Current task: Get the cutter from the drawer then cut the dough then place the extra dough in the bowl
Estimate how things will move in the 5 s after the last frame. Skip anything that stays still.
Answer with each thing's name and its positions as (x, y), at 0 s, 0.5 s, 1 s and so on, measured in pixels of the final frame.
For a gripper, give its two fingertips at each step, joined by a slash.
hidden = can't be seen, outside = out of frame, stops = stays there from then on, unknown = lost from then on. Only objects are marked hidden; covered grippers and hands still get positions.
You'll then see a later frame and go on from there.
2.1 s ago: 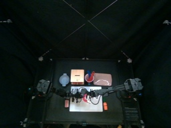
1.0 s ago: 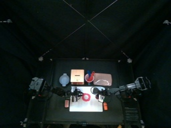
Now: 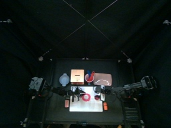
robot's left gripper: (85, 91)/(85, 95) (86, 93)/(86, 97) (86, 92)/(85, 96) (86, 90)/(86, 95) (85, 91)/(86, 98) stops
robot's right gripper: (95, 98)/(95, 92) (96, 95)/(96, 89) (97, 95)/(97, 89) (98, 95)/(98, 89) (98, 95)/(98, 89) stops

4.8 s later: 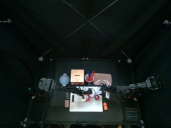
pink dough ring: (86, 97) (86, 97) (86, 97) (85, 96) (85, 94) (83, 92) (78, 88) (71, 83) (65, 79) (65, 79) (65, 80)
robot's left gripper: (85, 93)/(86, 99) (85, 93)/(86, 98) (85, 93)/(85, 98) (85, 93)/(85, 98) (85, 93)/(85, 97) (86, 90)/(86, 95) (80, 85)/(81, 90) (72, 80)/(74, 84) (63, 74)/(65, 78) (65, 76)/(68, 79) (65, 77)/(68, 80)

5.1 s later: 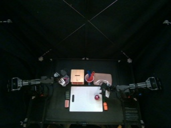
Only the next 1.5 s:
robot's left gripper: (64, 76)/(68, 81) (64, 77)/(67, 80) (68, 76)/(69, 81) (69, 80)/(69, 86)
robot's right gripper: (99, 94)/(100, 89) (99, 94)/(100, 89) (98, 94)/(99, 89) (96, 93)/(96, 87)

